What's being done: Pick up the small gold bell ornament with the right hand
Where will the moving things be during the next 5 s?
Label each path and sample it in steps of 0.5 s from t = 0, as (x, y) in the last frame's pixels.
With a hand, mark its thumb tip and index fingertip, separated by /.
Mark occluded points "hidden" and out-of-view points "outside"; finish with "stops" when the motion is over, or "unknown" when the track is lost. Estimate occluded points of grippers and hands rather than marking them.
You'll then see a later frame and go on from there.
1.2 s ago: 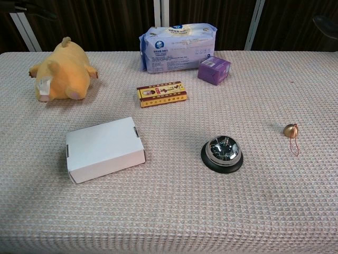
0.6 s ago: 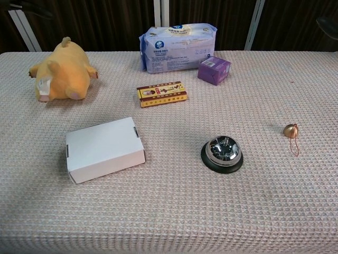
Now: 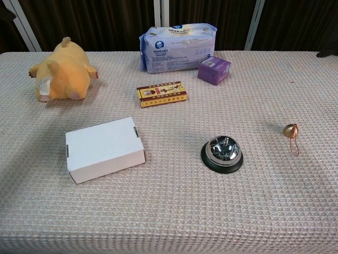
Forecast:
small gold bell ornament: (291, 131) (291, 131) (291, 131) (291, 131) (291, 131) (290, 131) (290, 131) (291, 131) (291, 124) (290, 107) (294, 70)
right robot hand: (337, 90)/(317, 56) (332, 125)/(302, 89) (301, 128)/(280, 106) (299, 129)/(287, 115) (297, 128)/(289, 119) (297, 126)/(290, 121) (296, 126)/(292, 122) (297, 127)/(294, 124) (297, 119)/(294, 117) (297, 102)/(294, 99) (304, 63)/(301, 60)

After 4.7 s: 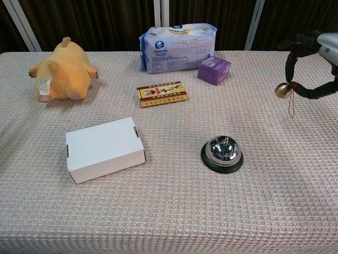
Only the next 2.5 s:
small gold bell ornament: (284, 91) (302, 57) (304, 88) (301, 111) (299, 125) (299, 125)
right robot hand: (293, 84)/(289, 81) (312, 49)/(308, 47) (312, 81)/(308, 79) (308, 106)/(304, 103) (309, 121)/(297, 101) (315, 123)/(289, 76)

